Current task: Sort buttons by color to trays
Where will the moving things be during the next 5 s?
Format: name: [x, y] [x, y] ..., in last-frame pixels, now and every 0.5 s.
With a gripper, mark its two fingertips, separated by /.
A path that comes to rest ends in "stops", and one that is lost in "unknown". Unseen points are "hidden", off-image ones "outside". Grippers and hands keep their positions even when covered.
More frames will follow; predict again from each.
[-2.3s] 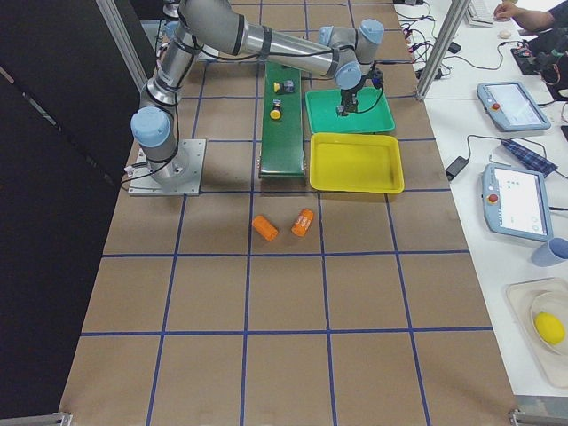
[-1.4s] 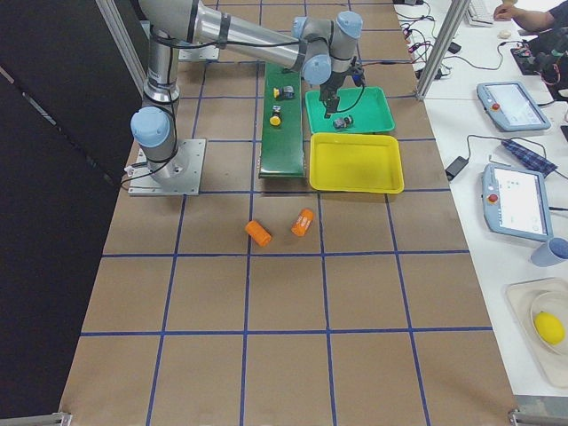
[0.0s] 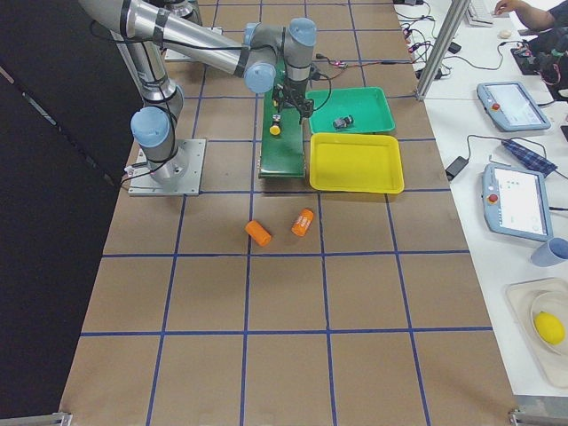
yellow push button: [275, 125] [275, 129] [275, 132] [279, 134] [285, 135] [291, 137] [315, 153] [338, 168] stops
yellow push button: [284, 101] [284, 105] [284, 108] hidden hidden hidden hidden [283, 124] [283, 127] [283, 129] [283, 132]
robot's right gripper: [281, 112]/[300, 123] [268, 114]/[291, 123] [265, 115]/[288, 121] [261, 128]/[284, 129] [267, 135]/[280, 135] [290, 135]/[298, 135] [336, 151]/[345, 151] [333, 155]/[350, 155] [309, 134]/[333, 140] [287, 119]/[301, 132] [274, 122]/[283, 136]

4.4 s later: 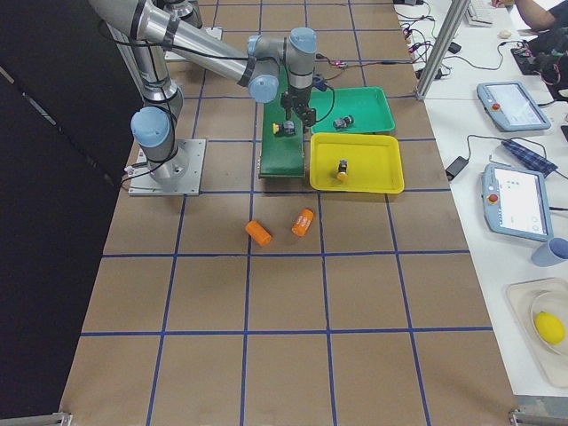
yellow push button: [283, 129] [283, 132] [283, 134] [306, 135] [334, 136] [340, 150] [342, 158] stops
green push button: hidden hidden hidden hidden [290, 110] [290, 113] [290, 117] [294, 118] [305, 113] [317, 109] [334, 106]
robot's right gripper: [290, 120]/[307, 132] [276, 120]/[285, 135] [272, 128]/[277, 138] [282, 127]/[287, 134] [321, 133]/[327, 139] [325, 133]/[337, 145] [298, 113]/[308, 129] [278, 112]/[286, 125] [283, 116]/[288, 122] [312, 105]/[316, 111] [325, 92]/[331, 99]

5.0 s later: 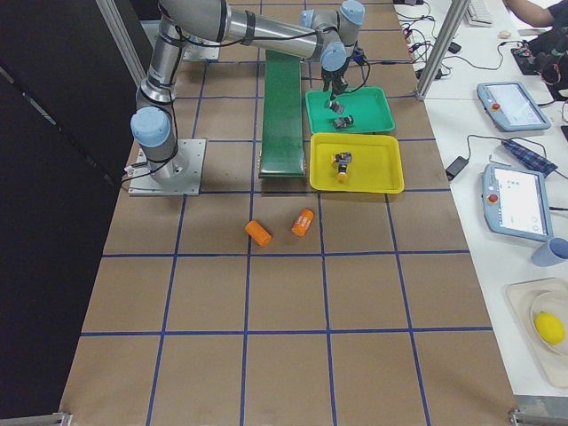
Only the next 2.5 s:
green push button: [335, 106] [330, 113] [326, 119] stops
robot's right gripper: [325, 92]/[331, 99] [322, 81]/[335, 95] [307, 58]/[323, 72] [295, 45]/[304, 61] [293, 40]/[298, 56] [296, 40]/[296, 57]

